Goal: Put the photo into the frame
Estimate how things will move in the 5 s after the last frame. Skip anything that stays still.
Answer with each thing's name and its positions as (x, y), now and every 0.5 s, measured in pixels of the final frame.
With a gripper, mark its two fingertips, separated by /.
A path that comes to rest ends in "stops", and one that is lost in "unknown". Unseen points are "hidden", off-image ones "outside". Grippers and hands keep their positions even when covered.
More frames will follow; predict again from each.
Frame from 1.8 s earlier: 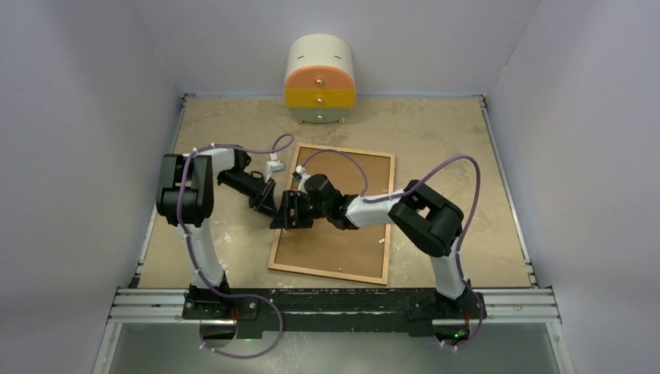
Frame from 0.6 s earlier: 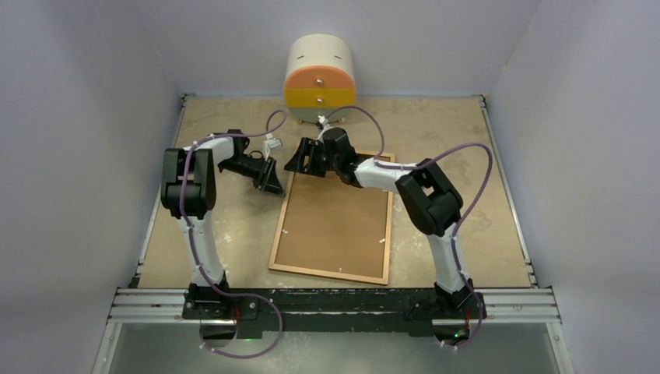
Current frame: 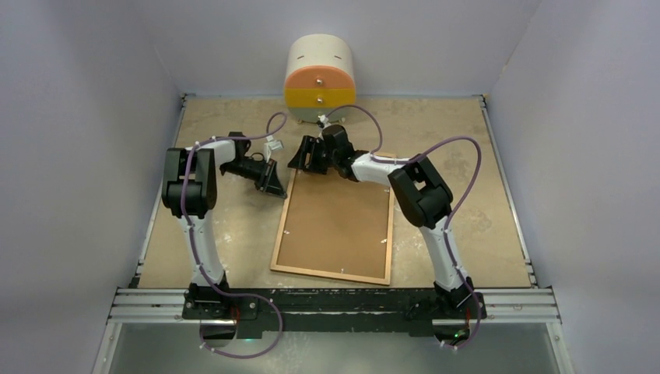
robot's left gripper: (287, 195)/(287, 195) (287, 195)/(288, 195) (287, 195)/(287, 195) (287, 194)/(287, 195) (287, 195)/(287, 195) (286, 195)/(287, 195) (286, 195)/(286, 196) (284, 198)/(285, 198) (284, 199)/(284, 199) (285, 200)/(285, 201) (295, 220)/(295, 220)
robot's right gripper: (289, 165)/(303, 169) (291, 167)/(304, 171) (290, 168)/(302, 172) (287, 170)/(300, 174) (286, 168)/(297, 173) (310, 150)/(325, 157) (326, 151)/(340, 157) (326, 150)/(338, 155) (326, 148)/(336, 154) (327, 147)/(339, 152) (333, 156)/(351, 161)

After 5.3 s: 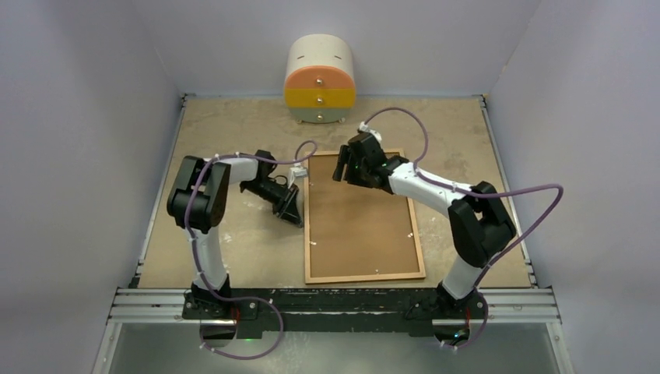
wooden picture frame with photo: (359, 213) (359, 213) (359, 213) (360, 213) (358, 212) (343, 198) (327, 184) (315, 174) (319, 182) (323, 190) (322, 197)
robot's left gripper: (302, 222)/(303, 224) (240, 184)/(249, 190) (235, 193)/(246, 201) (235, 194)/(246, 201) (236, 196)/(247, 204) (227, 179)/(236, 184) (247, 149)/(254, 159) (296, 143)/(303, 155) (278, 171)/(286, 180) (256, 193)/(264, 202) (250, 201)/(257, 211)
robot's right gripper: (334, 177)/(354, 180) (293, 211)/(310, 208) (298, 214)/(309, 211) (308, 215)/(316, 213) (305, 216)/(309, 215) (257, 162)/(261, 163) (286, 141)/(288, 143) (335, 134)/(346, 147) (359, 160)/(370, 168) (361, 196)/(366, 199) (353, 204)/(358, 207)

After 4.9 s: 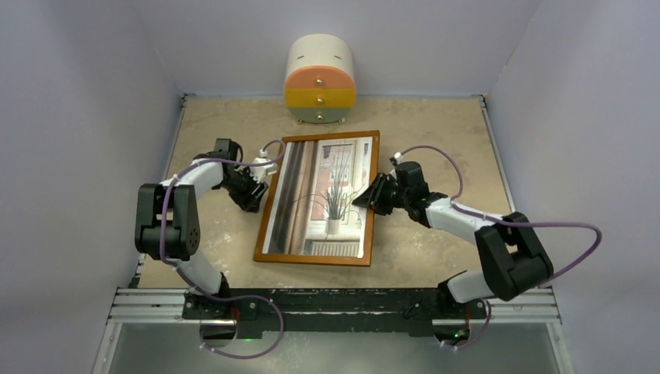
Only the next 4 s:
robot's left gripper: (250, 201)/(258, 210) (250, 200)/(257, 209) (248, 197)/(261, 213) (235, 175)/(258, 187) (229, 180)/(256, 189) (235, 173)/(263, 181) (230, 170)/(259, 177) stops
robot's right gripper: (354, 204)/(360, 207) (351, 212)/(361, 218) (357, 200)/(379, 210) (405, 180)/(432, 191) (437, 177)/(464, 190) (427, 177)/(455, 184) (426, 170)/(455, 176) stops

